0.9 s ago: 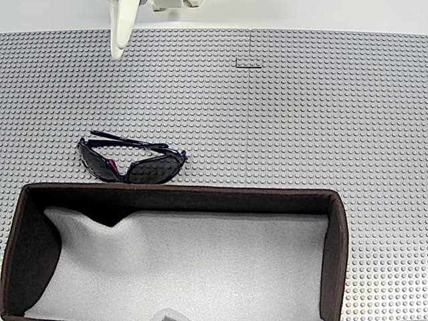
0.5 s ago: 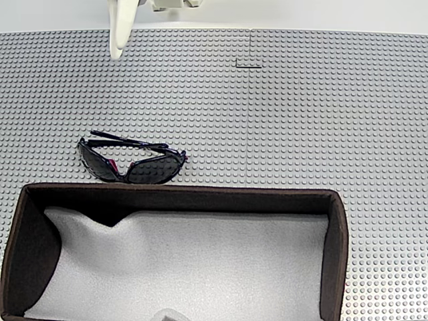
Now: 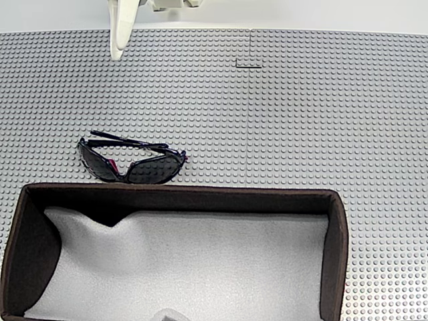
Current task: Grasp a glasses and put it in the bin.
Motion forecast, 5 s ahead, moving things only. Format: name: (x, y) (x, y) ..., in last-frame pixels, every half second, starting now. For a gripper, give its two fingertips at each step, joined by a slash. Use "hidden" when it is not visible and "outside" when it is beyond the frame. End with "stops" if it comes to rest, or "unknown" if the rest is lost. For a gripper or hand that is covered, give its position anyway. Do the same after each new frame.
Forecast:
black sunglasses with pink nose pads: (132, 159) (132, 159) (132, 159) (131, 159) (126, 157) (115, 132) (109, 116) (130, 181) (159, 266) (169, 283) (176, 282)
white robot gripper: (121, 49)/(116, 59) (128, 90)/(126, 93) (140, 138)/(137, 125) (148, 175)/(144, 151) (139, 171)/(138, 157) (122, 135)/(123, 130) (121, 99)/(121, 101) (138, 147)/(135, 146) (159, 215)/(152, 210) outside outside

